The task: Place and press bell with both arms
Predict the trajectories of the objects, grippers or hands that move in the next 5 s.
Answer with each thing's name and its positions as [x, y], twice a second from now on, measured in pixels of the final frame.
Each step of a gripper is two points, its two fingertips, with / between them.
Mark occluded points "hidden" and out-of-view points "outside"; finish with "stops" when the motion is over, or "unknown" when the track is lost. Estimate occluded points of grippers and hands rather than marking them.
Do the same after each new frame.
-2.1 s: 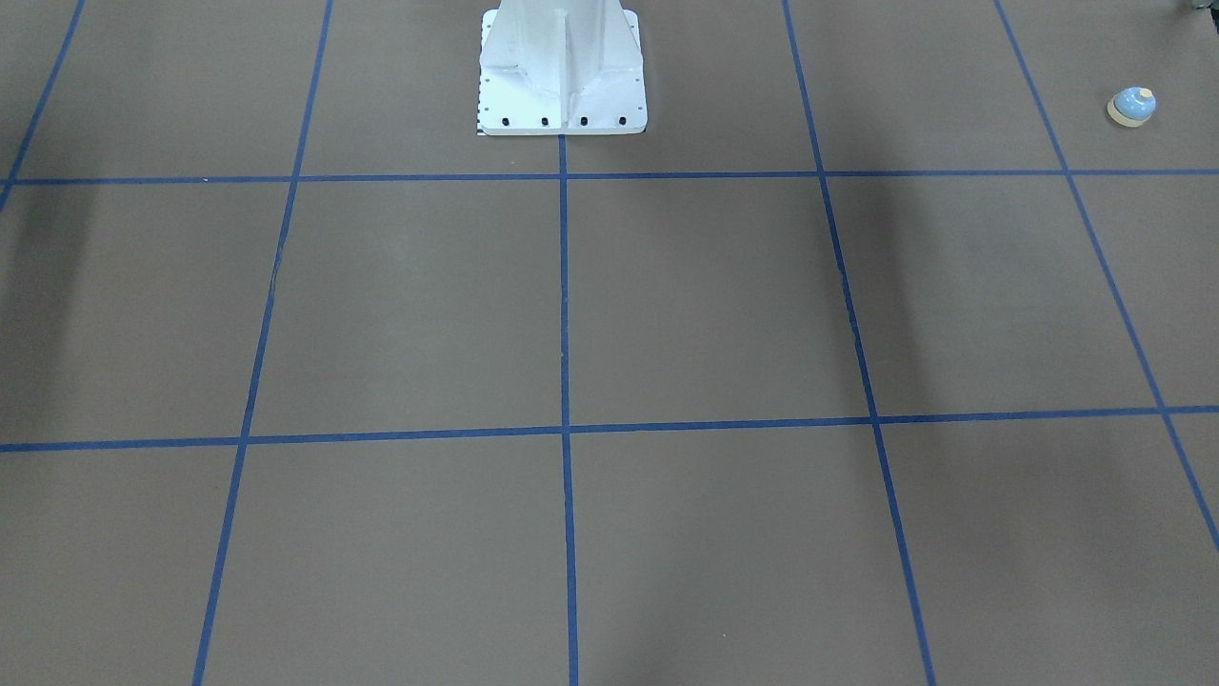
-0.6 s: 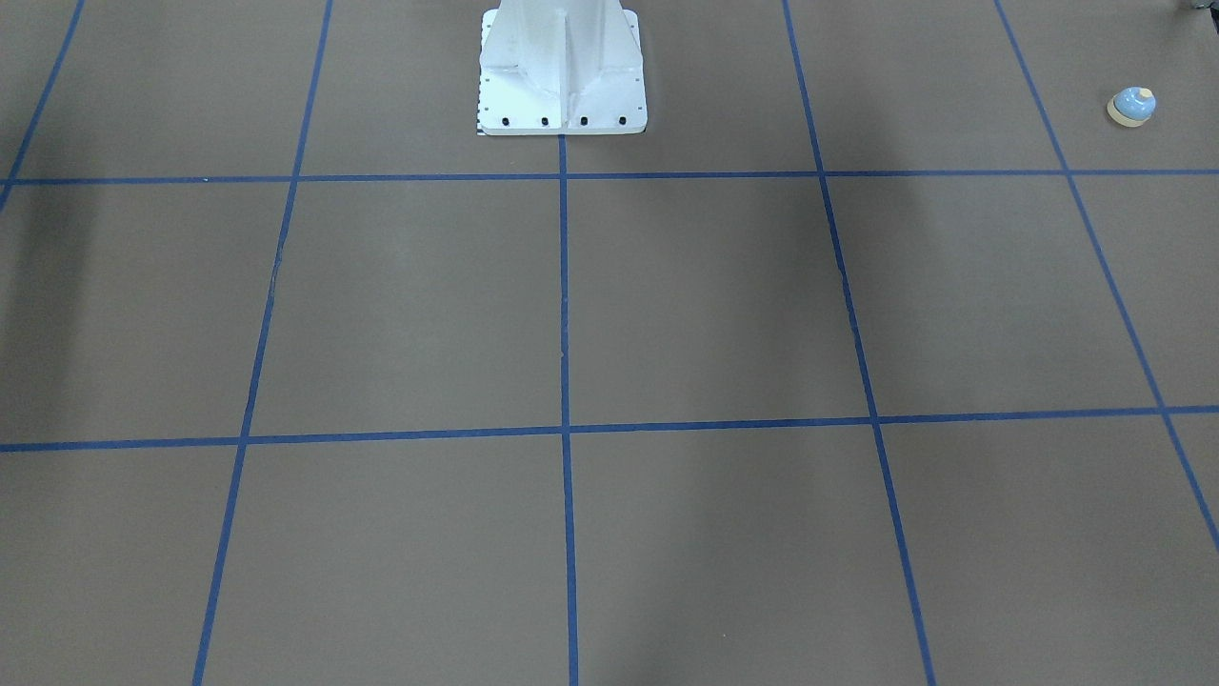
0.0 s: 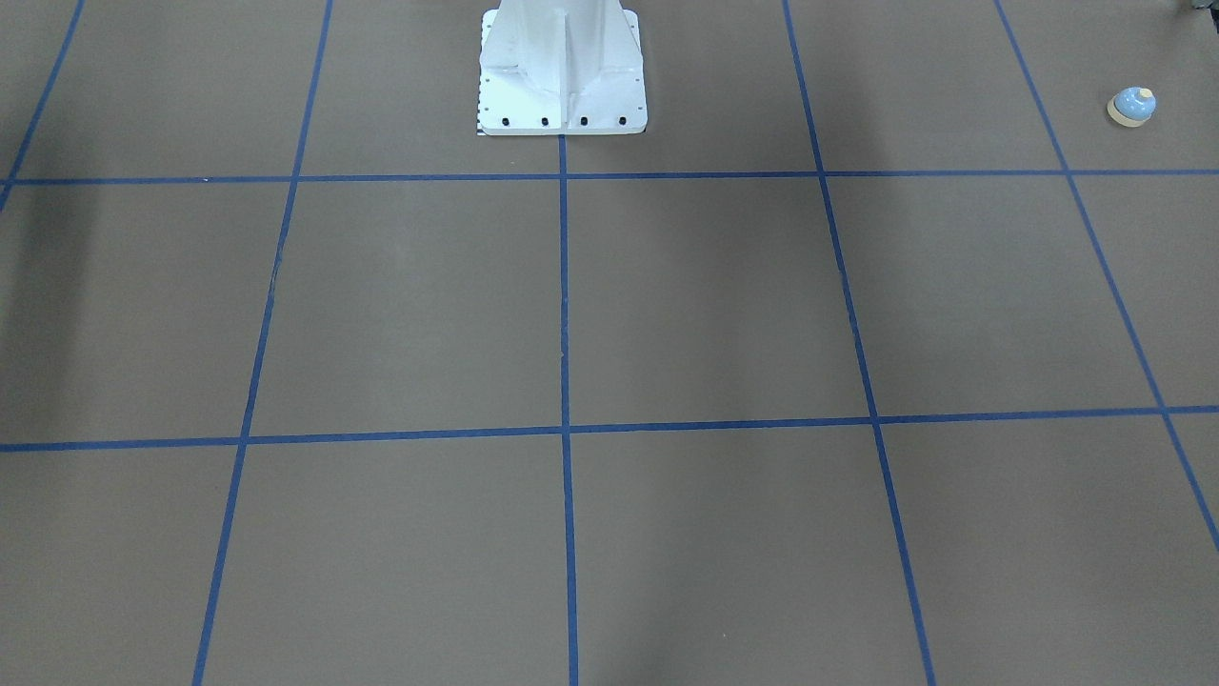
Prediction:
robot's left gripper: outside outside outside/[1216, 106] [1186, 57]/[1204, 111] [1134, 83]/[1163, 128] [1114, 86]/[1142, 128] [1113, 91]/[1138, 132] [1120, 86]/[1145, 127] [1130, 81]/[1156, 121] [1122, 81]/[1145, 123] [1122, 79]/[1138, 111]

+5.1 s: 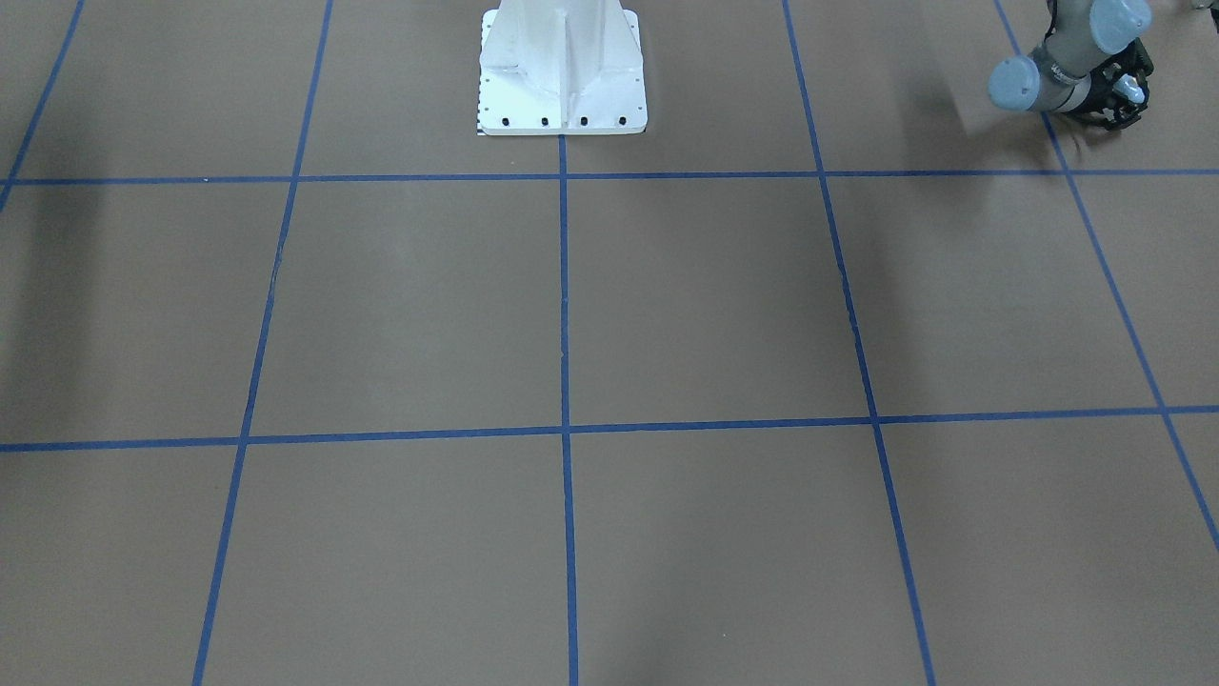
small blue bell: [1126, 91] hidden hidden hidden hidden [1111, 65] [1070, 146] [1029, 226] [902, 294] [770, 362] [666, 377]
robot's left gripper: [1124, 78]/[1140, 109] [1172, 61]/[1187, 93] [1207, 17]/[1217, 54] outside/[1215, 14] outside/[1187, 17] [1080, 41]/[1076, 85] [1054, 120]/[1045, 165] [1044, 210]/[1017, 255] [961, 303]/[917, 335] [812, 379]/[758, 382] [661, 388]/[608, 371]

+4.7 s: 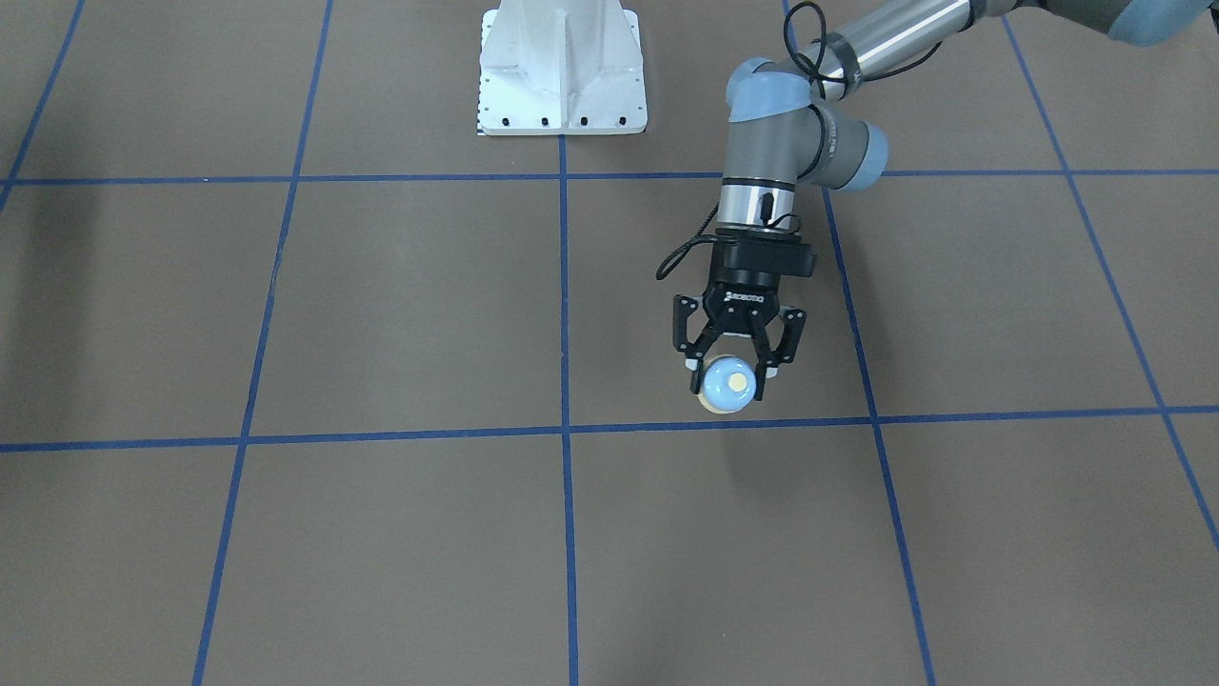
small blue bell: [728, 383] [637, 374] [549, 366] [547, 367] [545, 368] [543, 363] stops
robot's left gripper: [758, 396]/[703, 391] [633, 380]/[582, 361] [566, 386]/[518, 365] [559, 388]/[514, 367] [562, 389]/[517, 368] [557, 383]/[513, 362] [556, 380]/[511, 359] [560, 377]/[499, 349] [556, 386]/[490, 356] [657, 451]/[582, 425] [842, 485]/[763, 461]
robot's right gripper: outside outside outside outside outside outside outside outside outside outside [160, 332]/[66, 345]

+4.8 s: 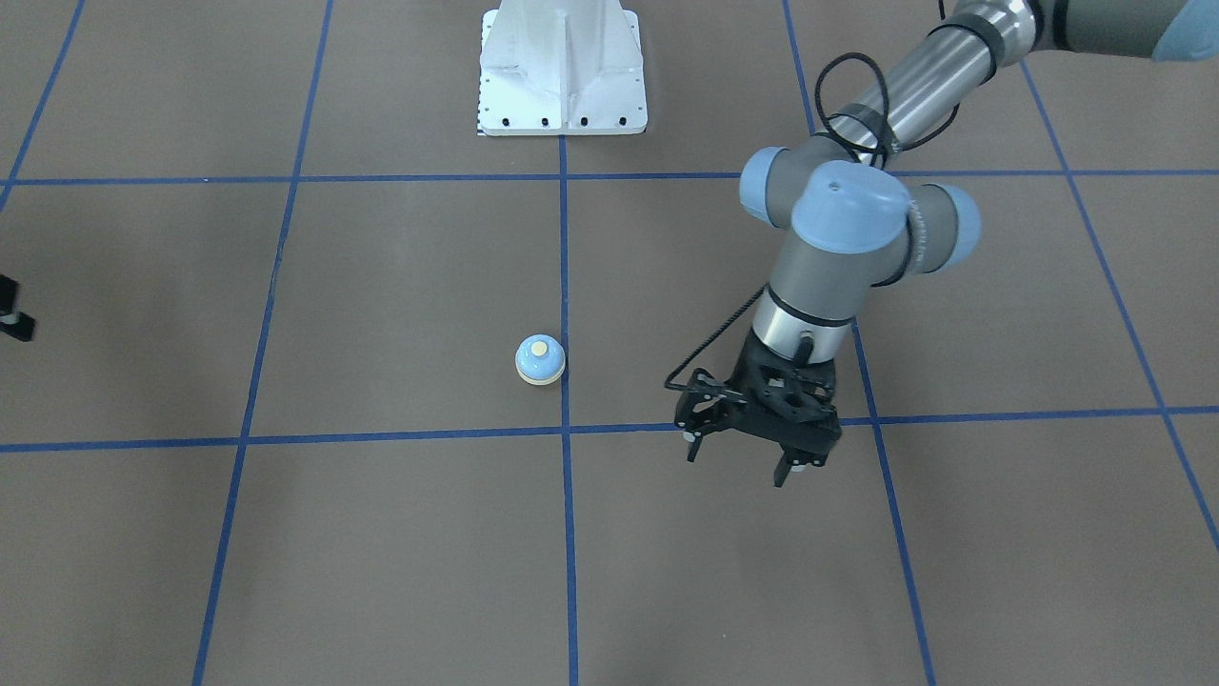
robot's left gripper: [770, 479]/[692, 456] [931, 477]/[853, 451] [1025, 423]/[946, 397] [1050, 414]/[970, 389] [1051, 414]/[971, 389] [1051, 415]/[971, 389] [1051, 415]/[972, 390] [1051, 415]/[972, 390] [1054, 413]/[974, 388] [1143, 391]/[1062, 364] outside
robot's right gripper: [29, 327]/outside [310, 321]/[220, 326] [476, 329]/[403, 325] [523, 340]/[509, 339] [530, 340]/[530, 340] [534, 346]/[534, 346] [536, 342]/[536, 342] [547, 340]/[547, 340] [542, 326]/[507, 323] [340, 288]/[253, 286] [68, 271]/outside

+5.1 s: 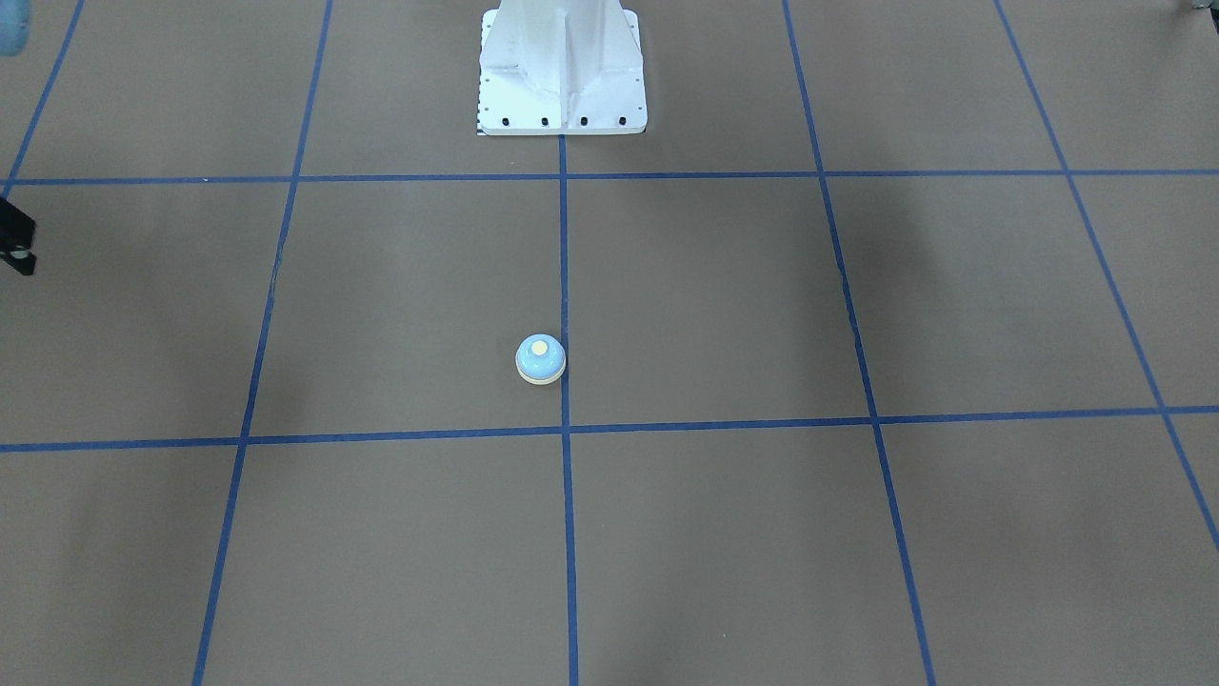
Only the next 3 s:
robot's right gripper: [28, 264]/outside outside outside stops

